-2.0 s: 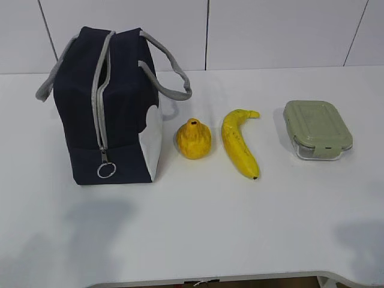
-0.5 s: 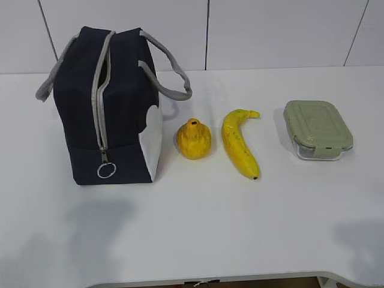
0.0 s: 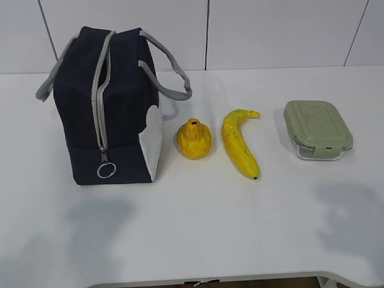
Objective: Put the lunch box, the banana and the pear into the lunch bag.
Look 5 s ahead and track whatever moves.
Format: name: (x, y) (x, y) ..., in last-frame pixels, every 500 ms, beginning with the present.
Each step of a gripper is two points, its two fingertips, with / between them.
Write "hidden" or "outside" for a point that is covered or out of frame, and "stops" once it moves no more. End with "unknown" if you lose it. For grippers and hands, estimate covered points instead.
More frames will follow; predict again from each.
robot's right gripper: outside outside outside (353, 88)/outside (366, 97)/outside (363, 95)/(383, 103) (352, 98)/(367, 109) (343, 108)/(357, 121) (336, 114)/(348, 129) (332, 112)/(340, 129) (331, 113)/(339, 130)

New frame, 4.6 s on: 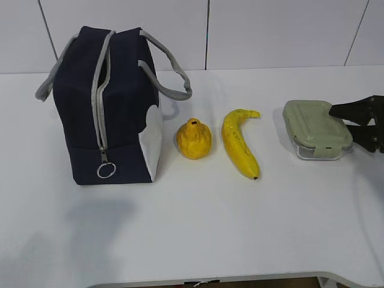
green-lidded lunch box: (317, 130) (317, 130) (317, 130) (316, 129) (316, 129) (316, 128) (316, 127) (316, 125) (300, 91) (283, 57) (263, 30)
robot's right gripper: (332, 112)/(340, 129) (331, 114)/(338, 130) (331, 114)/(338, 130) (331, 117)/(337, 130) (331, 117)/(336, 129) (332, 116)/(336, 128) (333, 114)/(337, 127) (334, 111)/(339, 122) (340, 77)/(346, 89) (305, 32)/(311, 47) (277, 8)/(285, 25)

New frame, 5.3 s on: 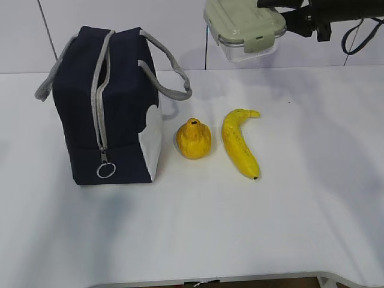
green-lidded lunch box: (244, 26) (227, 18) (202, 22) (177, 22) (154, 23) (136, 24) (125, 25) (115, 26) (136, 58) (125, 88) (121, 89)
navy lunch bag with grey handles: (108, 107) (108, 107) (108, 107) (108, 107) (108, 107) (108, 107) (108, 107) (109, 107) (116, 105) (115, 106) (112, 106)
robot's left gripper: outside outside outside/(22, 50) (31, 75)/(53, 67) (45, 90)/(66, 81) (52, 89)/(70, 81) (61, 86)/(66, 84) (64, 83)/(65, 83) stops
robot's right gripper: (259, 3)/(267, 21) outside/(249, 13) outside/(227, 15) outside outside/(179, 2) outside/(170, 2) outside outside/(148, 6) (141, 39)/(161, 45) (112, 62)/(132, 59) (107, 60)/(127, 60)

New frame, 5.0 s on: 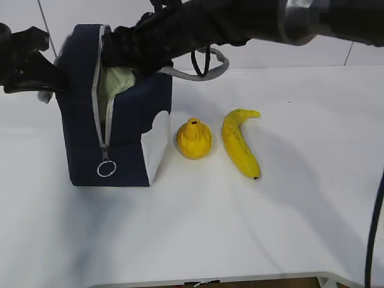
green-lidded lunch box: (121, 89) (120, 107) (118, 118) hidden hidden hidden hidden hidden hidden hidden hidden
robot's right gripper: (107, 60)/(127, 60) (108, 96)/(127, 93) (98, 96)/(120, 91) (97, 62)/(116, 51) (154, 43)/(167, 23) (204, 12)/outside (240, 73)/(262, 61) (241, 93)/(266, 86) (226, 106)/(251, 103) (223, 123)/(247, 119) (224, 130)/(248, 126)

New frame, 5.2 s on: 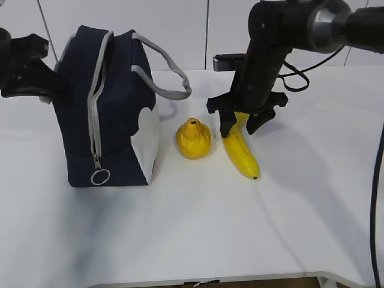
yellow banana: (238, 143) (238, 143) (238, 144) (241, 145) (240, 122) (226, 71) (193, 36) (154, 20) (133, 28) (127, 54) (122, 89)
navy lunch bag with grey handles: (107, 107) (107, 107) (107, 107) (107, 107) (107, 107) (107, 106) (111, 104) (115, 101) (119, 100) stops
robot's left gripper: (66, 90)/(66, 90) (65, 90)/(66, 90) (65, 90)/(66, 90) (65, 89)/(66, 89) (65, 89)/(66, 89) (65, 89)/(66, 89) (70, 84)/(70, 84) (77, 75)/(77, 75) (80, 73)/(80, 72) stops
robot's right gripper: (224, 134)/(247, 130) (219, 134)/(243, 131) (219, 141)/(242, 138) (224, 140)/(238, 138) (227, 126)/(241, 123) (214, 67)/(228, 66) (166, 6)/(181, 12) outside (105, 2)/(117, 16) (110, 42)/(124, 49) (104, 79)/(118, 85)

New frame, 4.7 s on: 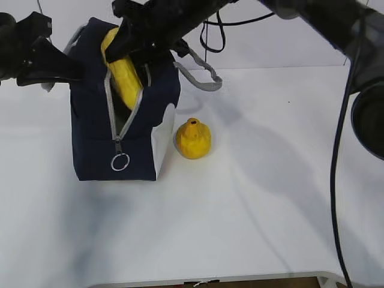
yellow banana: (122, 68) (121, 98) (120, 101) (116, 106) (113, 108) (111, 109) stops
navy lunch bag with grey handles: (121, 101) (120, 102) (120, 102) (117, 102) (115, 103) (114, 105) stops
robot's left gripper: (81, 73)/(81, 73) (81, 74)/(81, 73) (81, 74)/(81, 73) (79, 76)/(79, 76) (77, 80)/(77, 80) (73, 86)/(73, 86) stops
robot's right gripper: (110, 57)/(125, 63) (103, 83)/(117, 88) (97, 79)/(120, 88) (88, 22)/(115, 32) outside (154, 5)/(184, 6) (203, 57)/(230, 49) (213, 116)/(239, 105) (215, 137)/(239, 123) (207, 145)/(231, 130) (203, 137)/(227, 123)

